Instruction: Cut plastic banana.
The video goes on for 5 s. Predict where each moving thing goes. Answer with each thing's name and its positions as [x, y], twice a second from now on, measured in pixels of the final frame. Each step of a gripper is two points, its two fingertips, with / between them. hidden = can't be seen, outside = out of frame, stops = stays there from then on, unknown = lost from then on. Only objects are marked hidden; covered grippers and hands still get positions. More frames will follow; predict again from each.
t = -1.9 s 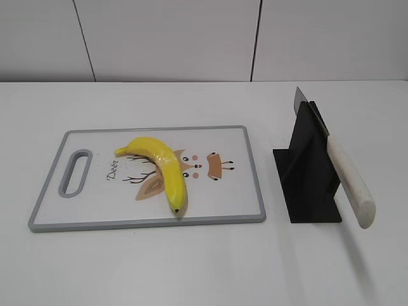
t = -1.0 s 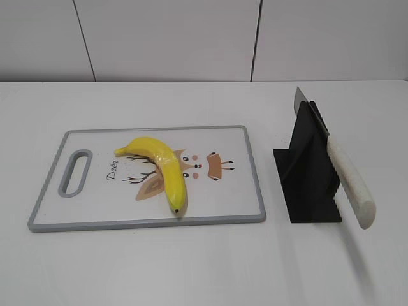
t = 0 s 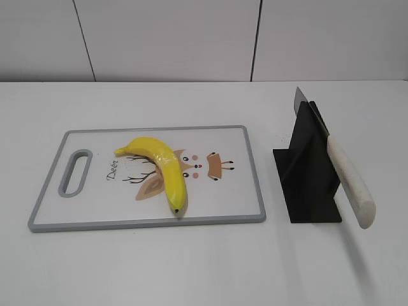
toy knife with cream handle: [336, 157] [336, 157] [336, 157] [336, 157] [336, 157] [334, 136] [330, 93] [326, 51] [276, 46] [225, 92] [200, 110]
robot's left gripper: outside outside outside outside outside outside outside outside outside [46, 23]/[59, 61] [124, 88]/[121, 119]
robot's right gripper: outside outside [364, 166]/outside [323, 190]/[365, 187] [335, 207]/[350, 207] [339, 207]/[352, 206] [345, 145]/[359, 146] [345, 94]/[357, 91] [318, 83]/[323, 76] [290, 107]/[288, 100] [259, 131]/[256, 123]

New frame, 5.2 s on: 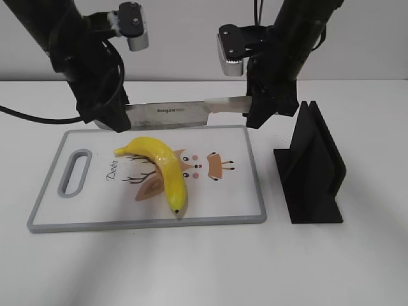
toy knife with cream handle: [193, 112] [190, 122] [187, 132] [186, 137] [193, 123] [199, 108] [211, 90] [239, 79] [283, 102] [334, 111] [369, 114]
robot's left gripper: [128, 102]/[124, 130] [129, 122]/[129, 122] [141, 167]/[141, 168] [126, 144]/[126, 145] [115, 98]/[115, 99] [117, 86]/[116, 107] [51, 39]/[78, 71] outside/[16, 81] outside outside outside
robot's right gripper: [250, 127]/[247, 120] [245, 129]/[242, 123] [248, 170]/[246, 163] [245, 139]/[243, 131] [249, 104]/[248, 96] [251, 104]/[250, 96] [251, 102]/[253, 96] [254, 82]/[263, 79] [298, 129]/[308, 125] [347, 148]/[360, 146] [387, 160]/[401, 160]

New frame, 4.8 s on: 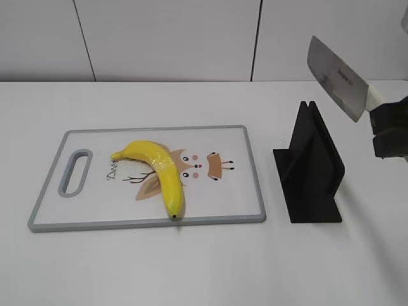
toy knife with cream handle: [370, 106] [368, 130] [355, 139] [353, 133] [347, 145] [343, 152] [340, 158] [337, 161] stops
robot's right gripper: [382, 147]/[397, 146] [378, 171]/[392, 171] [360, 176]/[373, 176] [351, 164]/[364, 165] [349, 169]/[362, 170] [336, 186]/[359, 185] [331, 159]/[376, 156] [389, 194]/outside outside outside outside

